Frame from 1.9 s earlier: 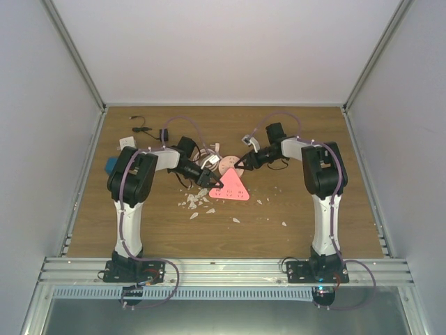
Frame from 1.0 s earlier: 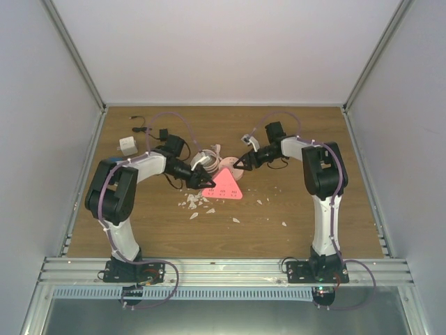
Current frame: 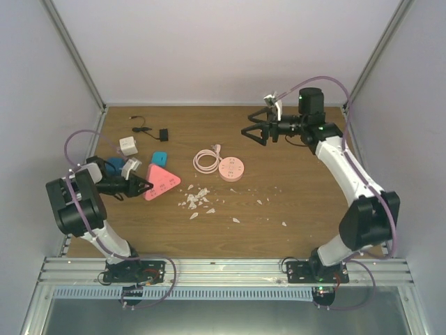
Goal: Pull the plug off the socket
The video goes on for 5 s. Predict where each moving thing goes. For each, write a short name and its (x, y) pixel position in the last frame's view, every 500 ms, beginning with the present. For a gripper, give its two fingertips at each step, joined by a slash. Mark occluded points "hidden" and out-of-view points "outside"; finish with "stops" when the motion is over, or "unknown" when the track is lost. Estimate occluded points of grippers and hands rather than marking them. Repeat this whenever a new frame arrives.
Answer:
pink triangular power strip: (160, 182) (155, 183) (151, 182) stops
robot's left gripper: (148, 184)/(152, 186) (144, 187)/(148, 189) (137, 190)/(146, 193) (130, 185)/(142, 190) (126, 175)/(141, 182) (130, 161)/(145, 171) (134, 161)/(149, 170) (135, 163)/(150, 173) (137, 163)/(151, 174) stops
robot's right gripper: (242, 132)/(248, 118) (251, 113)/(255, 98) (253, 113)/(254, 100) (254, 113)/(253, 101) (252, 117)/(251, 104) (250, 123)/(251, 119) (249, 123)/(249, 119) (234, 126)/(242, 118) (221, 157)/(231, 140) (214, 177)/(220, 155) (222, 178)/(227, 159)

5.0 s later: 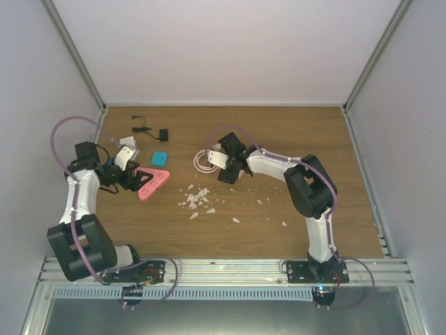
round pink socket with coiled cord: (220, 164) (237, 151) (255, 145) (255, 145) (255, 145) (258, 145) (274, 146) (294, 152) (308, 165) stops
robot's left gripper: (138, 165)/(152, 176) (139, 164)/(153, 175) (139, 164)/(153, 175) (139, 162)/(153, 173) (139, 161)/(153, 173) (140, 161)/(154, 172) (140, 160)/(154, 172) (141, 156)/(155, 168) (143, 152)/(158, 165) (134, 122)/(152, 138) (168, 112)/(187, 129)
robot's right gripper: (222, 178)/(227, 158) (247, 161)/(253, 148) (283, 156)/(291, 147) (291, 158)/(301, 149) (247, 144)/(254, 134) (239, 151)/(245, 142) (259, 155)/(265, 148) (294, 168)/(301, 162) (311, 182)/(320, 176) (311, 154)/(326, 144) (291, 140)/(308, 124)

